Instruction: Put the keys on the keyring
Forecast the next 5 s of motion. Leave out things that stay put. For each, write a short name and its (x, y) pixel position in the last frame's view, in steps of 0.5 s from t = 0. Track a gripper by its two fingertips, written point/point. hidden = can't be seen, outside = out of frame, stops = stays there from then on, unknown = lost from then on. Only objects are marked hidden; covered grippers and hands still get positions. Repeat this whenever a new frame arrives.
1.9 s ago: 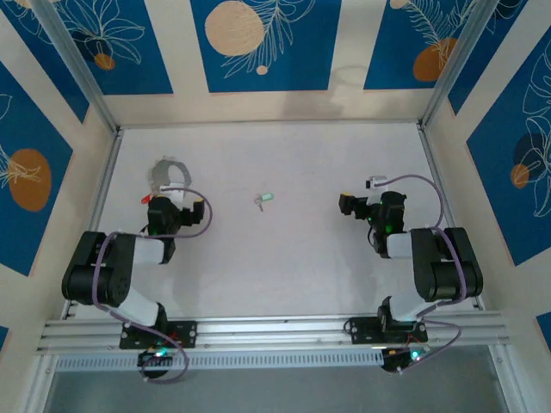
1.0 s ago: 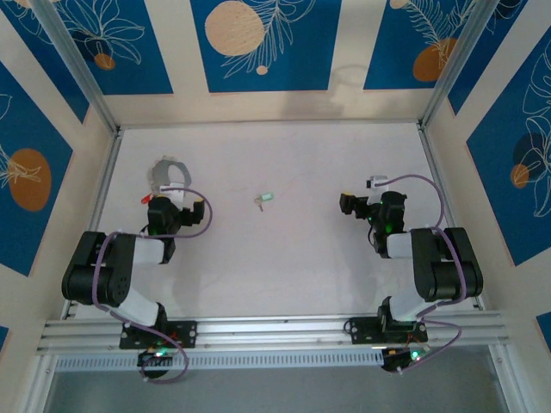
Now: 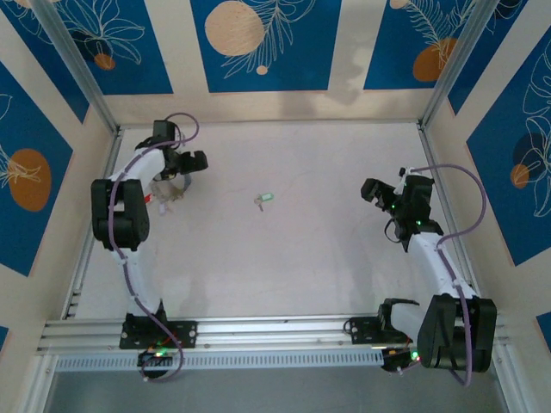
large metal keyring with keys: (169, 181) (176, 184) (210, 199) (237, 212) (264, 225) (285, 235) (284, 234) (280, 231) (277, 231) (277, 250) (271, 262)
key with green tag: (263, 200) (263, 200) (267, 200) (283, 200) (299, 200) (312, 200) (312, 200) hidden hidden (312, 200) (312, 200)
robot's left gripper: (176, 171)/(202, 165) (187, 186)/(211, 178) (246, 215)/(270, 210) (247, 216)/(272, 211) (205, 193)/(233, 192) (203, 200)/(232, 200) (203, 200)/(232, 201) (206, 201)/(235, 207) (215, 193)/(239, 207) (232, 196)/(248, 218) (255, 223)/(258, 238)
robot's right gripper: (370, 184)/(396, 195) (362, 188)/(388, 198) (362, 193)/(388, 204) (340, 206)/(359, 211) (291, 262)/(296, 264) (286, 258)/(289, 260) (283, 254)/(285, 255) (284, 250)/(284, 250) (281, 239)/(281, 239) (281, 239)/(281, 239) (273, 243)/(273, 242)

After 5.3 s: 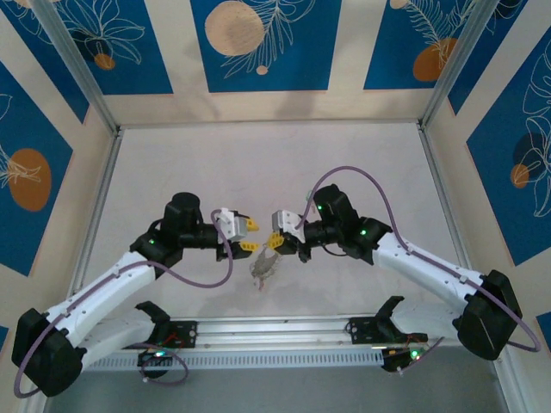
large metal keyring with keys: (264, 263) (259, 256) (261, 256) (262, 250) (263, 256) (261, 254) (261, 253) (260, 253) (260, 253) (261, 252) (262, 256)
robot's left gripper: (258, 230)/(260, 245) (260, 240)/(261, 246) (259, 242)/(259, 242) (259, 236)/(259, 236) (258, 242)/(258, 242) (259, 246)/(259, 246) (260, 244)/(260, 244) (255, 233)/(256, 246) (257, 231)/(258, 242) (257, 234)/(258, 244) (255, 236)/(256, 247)
robot's right gripper: (268, 245)/(268, 244) (262, 243)/(262, 242) (261, 242)/(262, 233) (273, 249)/(273, 235) (277, 244)/(277, 233) (267, 247)/(266, 237) (262, 244)/(262, 242) (264, 237)/(264, 237) (264, 238)/(264, 237) (261, 241)/(261, 240) (266, 244)/(266, 243)

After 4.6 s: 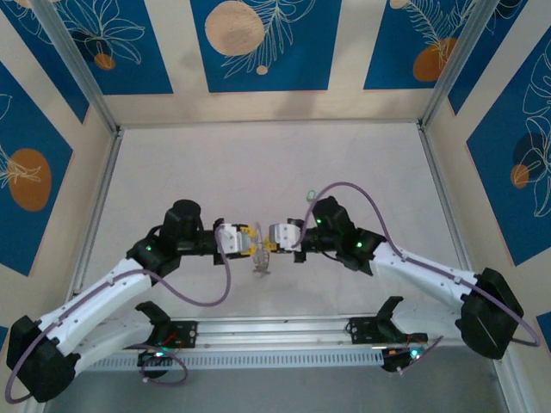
robot's right gripper: (265, 243)/(265, 242) (266, 243)/(266, 242) (264, 244)/(264, 243) (261, 242)/(261, 241) (259, 241)/(259, 233) (255, 239)/(255, 235) (258, 238)/(258, 238) (267, 238)/(267, 237) (266, 242)/(266, 241) (264, 242)/(264, 241) (263, 243)/(263, 236)

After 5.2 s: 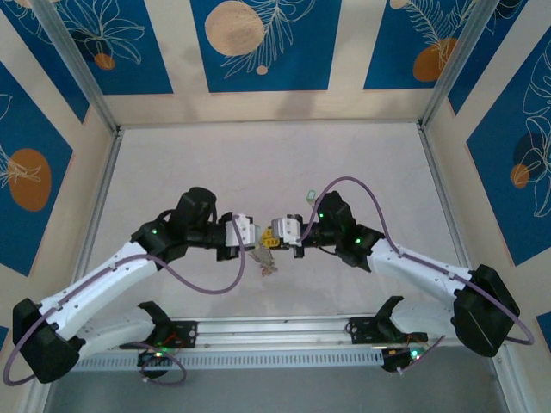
robot's left gripper: (260, 241)/(260, 241) (260, 234)/(260, 242) (256, 240)/(257, 249) (259, 242)/(261, 251) stops
robot's right gripper: (262, 240)/(262, 237) (267, 237)/(267, 236) (271, 237)/(271, 237) (267, 242)/(267, 242) (265, 249)/(265, 248) stops

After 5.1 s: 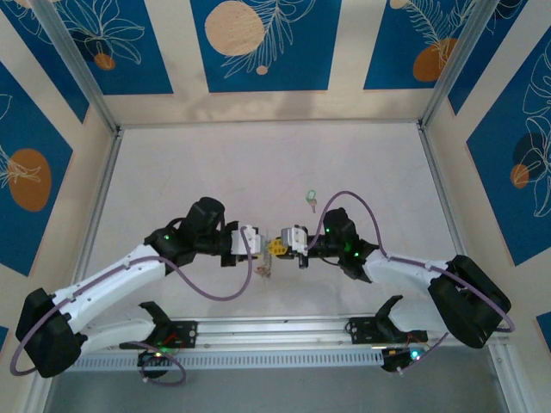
large metal keyring with keys: (267, 256) (266, 257) (267, 258) (268, 259) (263, 256) (258, 254) (256, 252) (258, 250) (259, 256) stops
robot's left gripper: (262, 245)/(262, 250) (263, 245)/(263, 253) (263, 247)/(263, 248) (263, 246)/(263, 252) (264, 247)/(264, 247) (257, 242)/(257, 242) (251, 242)/(251, 242) (254, 242)/(254, 242) (255, 242)/(255, 242) (255, 232)/(255, 246) (253, 233)/(254, 243)
robot's right gripper: (269, 248)/(269, 247) (268, 246)/(268, 245) (268, 247)/(268, 246) (268, 247)/(268, 246) (268, 247)/(268, 246) (269, 250)/(269, 238) (272, 243)/(273, 230) (261, 250)/(261, 242) (259, 244)/(259, 239) stops

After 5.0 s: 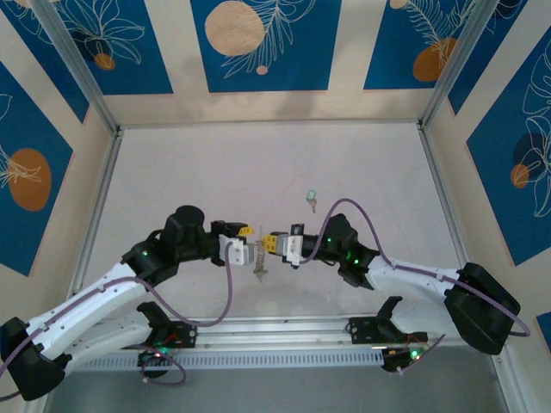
large metal keyring with keys: (260, 256) (262, 255) (262, 255) (261, 257) (257, 239) (256, 242) (257, 243) (257, 246) (257, 248) stops
robot's left gripper: (253, 233)/(254, 243) (256, 233)/(256, 242) (258, 239)/(258, 241) (259, 244)/(259, 244) (249, 233)/(249, 233) (248, 235)/(248, 235) (249, 237)/(249, 237) (249, 232)/(249, 240) (255, 234)/(254, 242) (256, 237)/(256, 243) (252, 242)/(252, 242)

